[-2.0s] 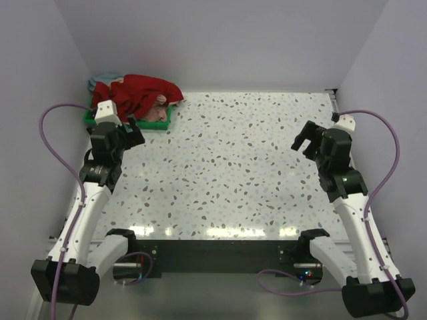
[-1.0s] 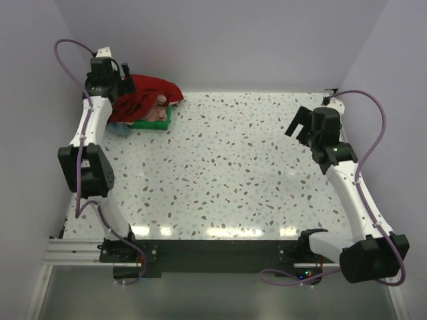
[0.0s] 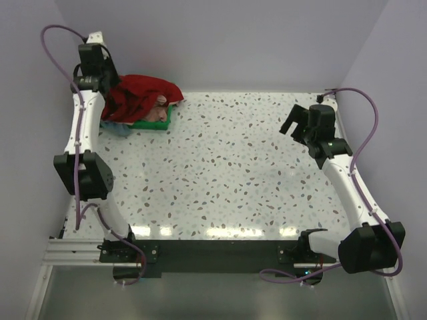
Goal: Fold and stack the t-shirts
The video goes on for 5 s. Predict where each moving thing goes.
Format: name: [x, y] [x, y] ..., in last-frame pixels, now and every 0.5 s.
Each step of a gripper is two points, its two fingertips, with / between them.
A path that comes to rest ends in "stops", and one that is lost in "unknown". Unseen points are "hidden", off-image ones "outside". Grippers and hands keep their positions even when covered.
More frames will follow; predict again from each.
red t-shirt: [136, 95] [151, 83] [206, 88] [218, 157] [219, 163] [219, 163] [219, 163] [219, 163] [218, 162] [218, 152] [233, 148]
robot's left gripper: [114, 78]/[115, 77] [130, 6]/[131, 7] outside [173, 84]/[187, 81] [156, 152]/[174, 149] [171, 180]/[185, 180] [179, 186]/[190, 185] [182, 188]/[190, 187] [185, 184]/[185, 184] [172, 128]/[172, 128] [154, 89]/[154, 89]
robot's right gripper: [284, 126]/[305, 135] [286, 124]/[308, 134] [287, 124]/[309, 133] [288, 136]/[310, 144] [263, 165]/[283, 169] [244, 177]/[258, 177] [242, 177]/[253, 177] [242, 182]/[250, 182] [247, 181]/[247, 181] [280, 142]/[280, 142] [344, 122]/[344, 122]

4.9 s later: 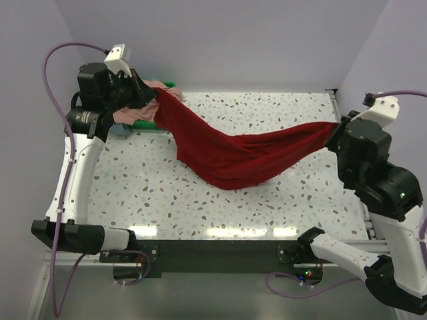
red t-shirt: [231, 150] [245, 135] [248, 160] [251, 159] [252, 158] [252, 158] [253, 157] [254, 154] [250, 152] [245, 151] [243, 150]
robot's left gripper: [156, 92]/[156, 92] [143, 74]/[143, 74] [186, 110]/[186, 110] [169, 119]/[184, 117] [156, 158]/[164, 157] [156, 168]/[164, 167] [161, 168]/[164, 168] [168, 165]/[168, 165] [148, 123]/[148, 123] [149, 129]/[149, 129] [146, 129]/[146, 129]
robot's right gripper: [336, 124]/[336, 124] [398, 117]/[398, 117] [352, 116]/[352, 116] [323, 112]/[343, 117] [308, 132]/[330, 140] [303, 146]/[323, 156] [302, 150]/[322, 161] [295, 161]/[314, 171] [282, 187]/[301, 196] [273, 192]/[290, 201] [280, 195]/[281, 196]

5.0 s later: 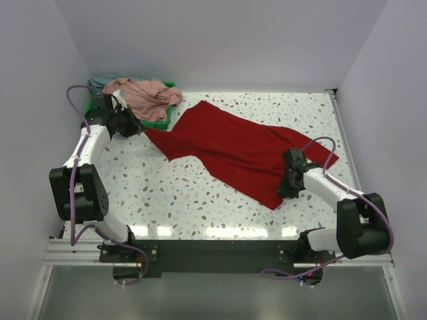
red t-shirt: [244, 151] [227, 147] [230, 148] [228, 149] [227, 149] [227, 149] [227, 149] [227, 149] [228, 149] [239, 141] [234, 102]
robot's left gripper: [146, 129]/[146, 129] [142, 129]/[142, 129] [128, 123]/[128, 123] [138, 131]/[138, 131] [148, 137]/[148, 137] [148, 136]/[148, 136] [147, 137]/[147, 137] [147, 137]/[147, 137] [147, 137]/[147, 137] [152, 96]/[152, 96] [137, 27]/[137, 27]
robot's right gripper: [280, 195]/[282, 196] [289, 174]/[289, 174] [307, 151]/[307, 151] [290, 139]/[306, 145] [277, 183]/[287, 187] [271, 182]/[278, 184] [271, 184]/[277, 186] [269, 183]/[272, 184] [271, 178]/[271, 178] [295, 120]/[295, 120] [331, 58]/[331, 58]

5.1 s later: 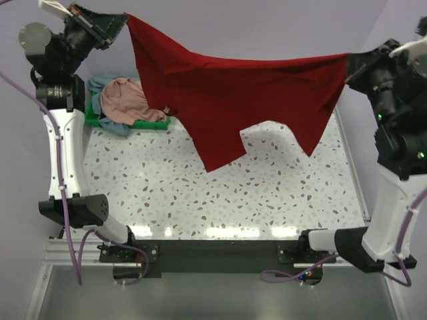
red t-shirt: [232, 92] [237, 111] [242, 96] [247, 82] [255, 91] [249, 129] [242, 171] [244, 181] [244, 180] [244, 174] [241, 156]
robot's left gripper: [125, 15]/[125, 15] outside [163, 31]/[163, 31] [169, 21]/[169, 21] outside outside [194, 94]/[202, 86] [184, 116]/[197, 113] [193, 150]/[207, 147] [199, 140]/[213, 137] [202, 121]/[215, 117]
robot's right gripper: [354, 54]/[354, 54] outside [338, 68]/[338, 68] [350, 57]/[350, 57] outside [386, 66]/[386, 66] [330, 99]/[354, 109] [292, 156]/[313, 165] [281, 166]/[300, 175] [280, 159]/[298, 168] [280, 138]/[296, 147]

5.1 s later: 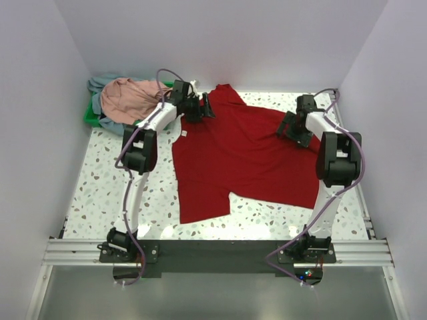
red t-shirt: [241, 153] [241, 153] [241, 153] [240, 149] [238, 144] [238, 144] [238, 144] [238, 144] [239, 144] [240, 145] [240, 148]
robot's left gripper: [201, 120]/[215, 117] [196, 119]/[211, 116] [191, 149]/[206, 145] [190, 137]/[206, 133] [186, 128]/[202, 126] [166, 171]/[180, 170] [165, 193]/[174, 191] [175, 190]/[175, 190] [167, 173]/[167, 173] [161, 167]/[161, 167] [152, 164]/[152, 164]
robot's right gripper: [279, 137]/[296, 146] [278, 141]/[296, 149] [272, 159]/[289, 167] [270, 158]/[287, 166] [264, 151]/[280, 160] [263, 152]/[279, 161] [260, 152]/[277, 159] [262, 153]/[279, 161] [281, 173]/[299, 183] [292, 190]/[305, 199] [292, 201]/[302, 209]

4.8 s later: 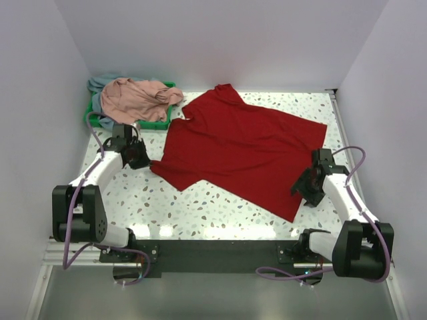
robot's left gripper: [151, 164]/[151, 164] [153, 164]/[153, 164] [154, 164]/[154, 164] [154, 164]/[154, 164] [154, 164]/[154, 164] [154, 161]/[154, 161] [151, 161]/[151, 161] [152, 169]/[152, 169] [158, 163]/[158, 163] [169, 138]/[169, 138] [176, 112]/[176, 112]
robot's right gripper: [293, 195]/[304, 204] [284, 207]/[294, 215] [290, 217]/[296, 222] [289, 220]/[295, 225] [291, 220]/[291, 221] [290, 213]/[290, 213] [294, 214]/[294, 214] [293, 214]/[293, 214] [289, 215]/[289, 215] [296, 198]/[296, 198] [303, 185]/[303, 185]

